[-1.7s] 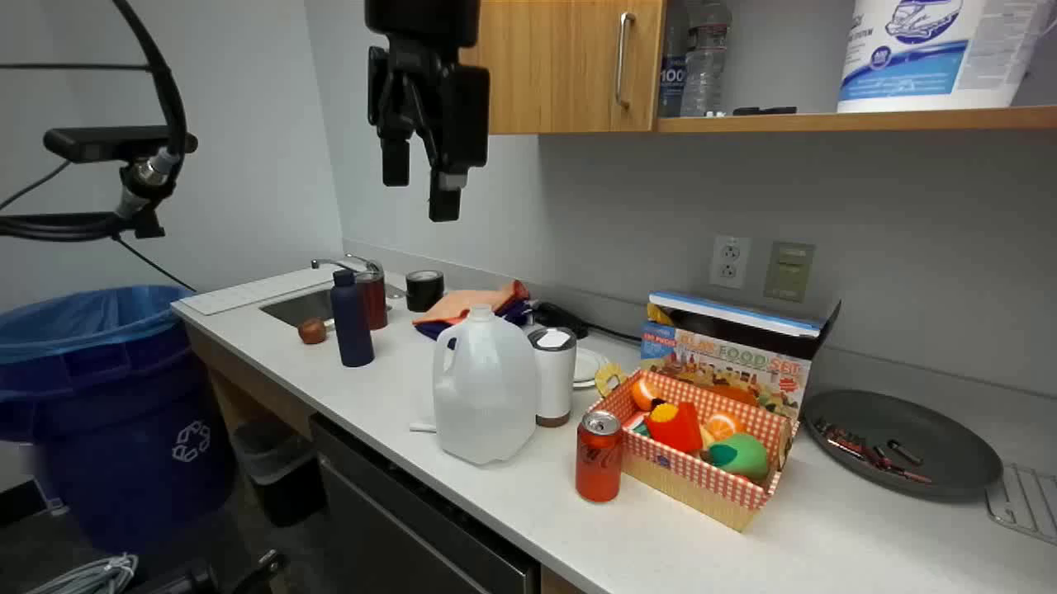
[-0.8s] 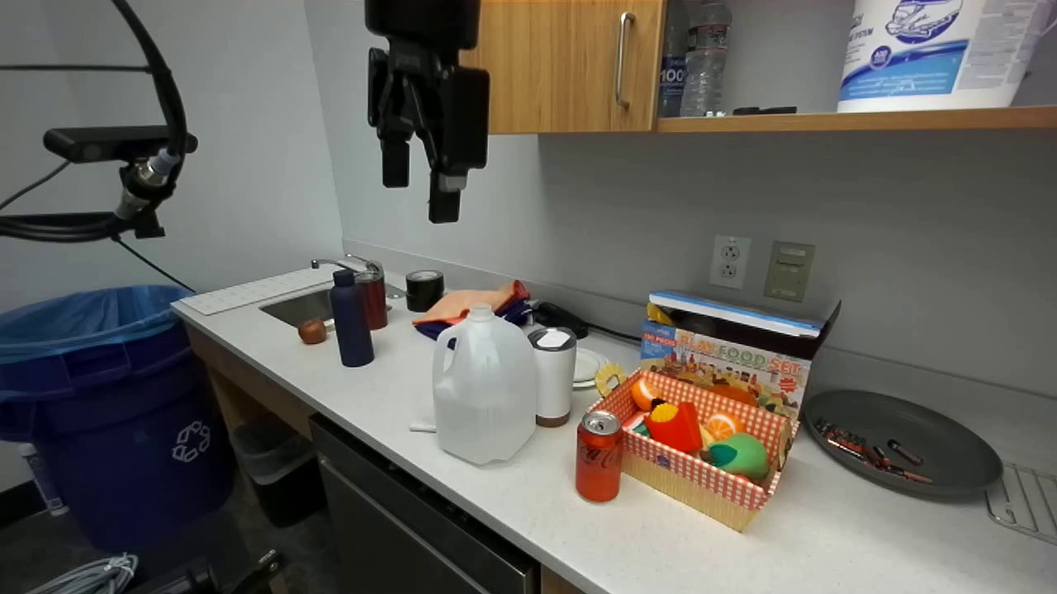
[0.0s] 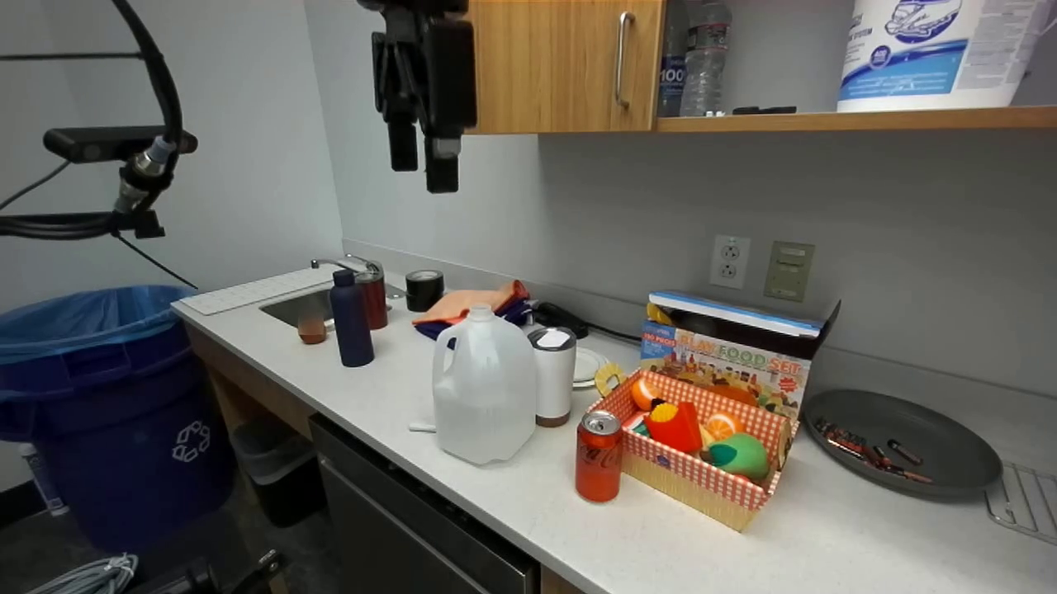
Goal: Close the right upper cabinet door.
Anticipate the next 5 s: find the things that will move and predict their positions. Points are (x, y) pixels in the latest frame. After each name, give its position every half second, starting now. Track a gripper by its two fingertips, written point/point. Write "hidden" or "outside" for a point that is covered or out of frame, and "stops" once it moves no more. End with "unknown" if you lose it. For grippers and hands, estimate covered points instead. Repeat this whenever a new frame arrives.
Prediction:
black two-finger gripper: (405, 168)/(443, 190) (448, 88)/(486, 46) (475, 56)/(509, 11) outside outside outside outside outside outside outside outside

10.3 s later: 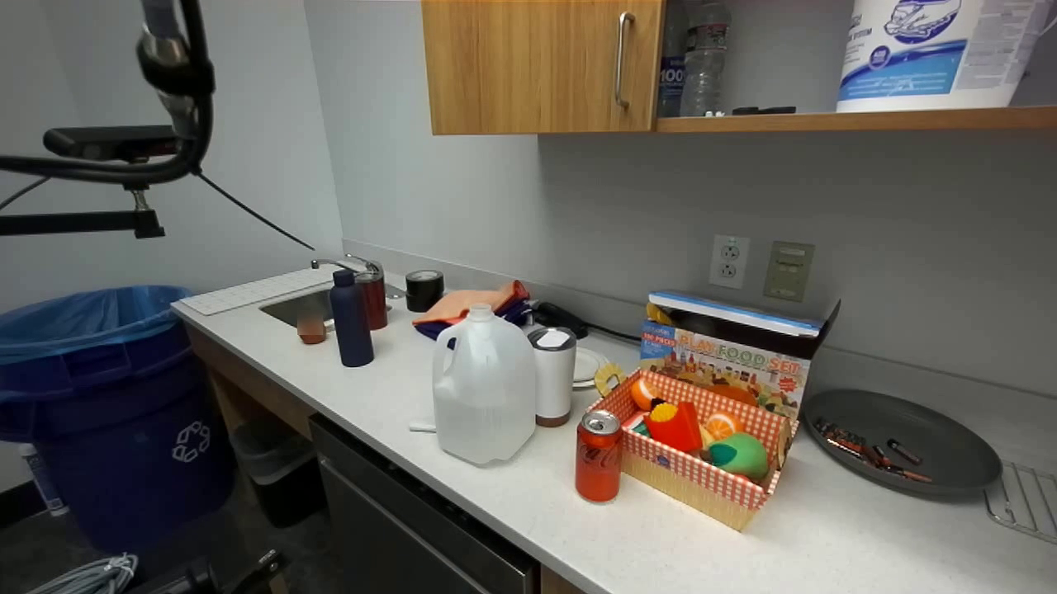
wooden cabinet door with metal handle: hidden hidden hidden (921, 64) (895, 64) (869, 64) (856, 64) stops

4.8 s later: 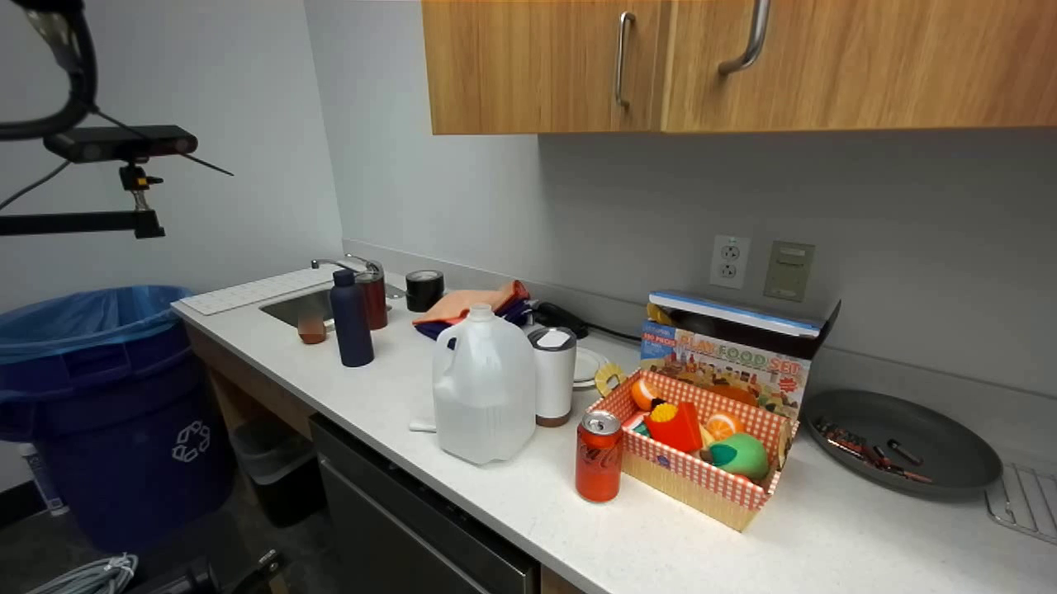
black two-finger gripper: outside outside outside outside outside outside (743, 12)/(742, 0) (691, 82)/(683, 9) (660, 119)/(648, 20) (650, 126)/(637, 29) (654, 115)/(644, 22)

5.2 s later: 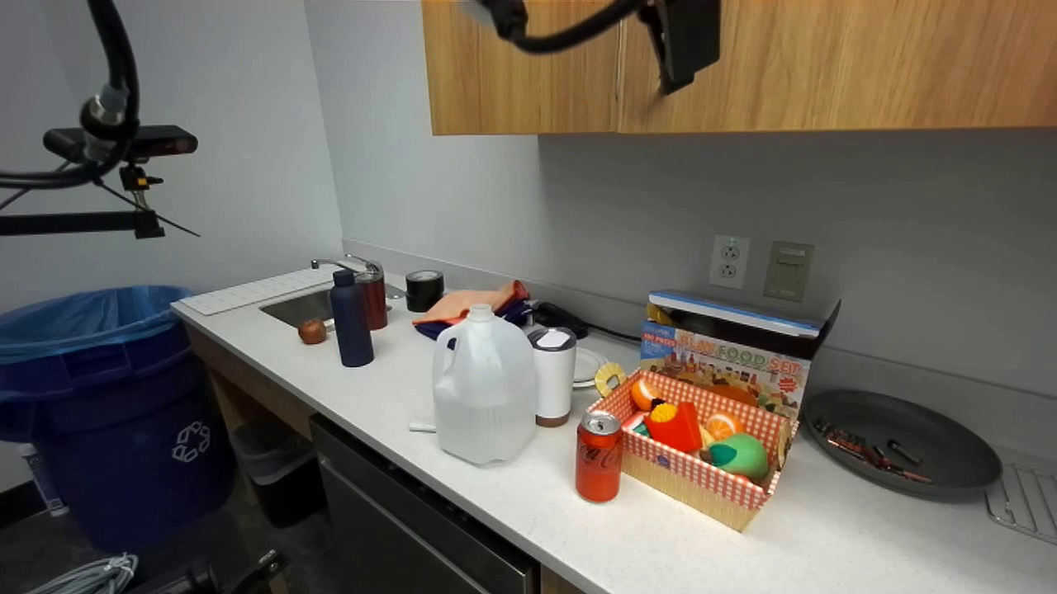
black two-finger gripper: (672, 89)/(666, 0) (677, 103)/(670, 4) (677, 170)/(662, 71) (668, 185)/(649, 88) (655, 189)/(635, 94) (645, 172)/(628, 78) (643, 169)/(628, 76) (649, 151)/(625, 59) (664, 66)/(634, 7) outside outside

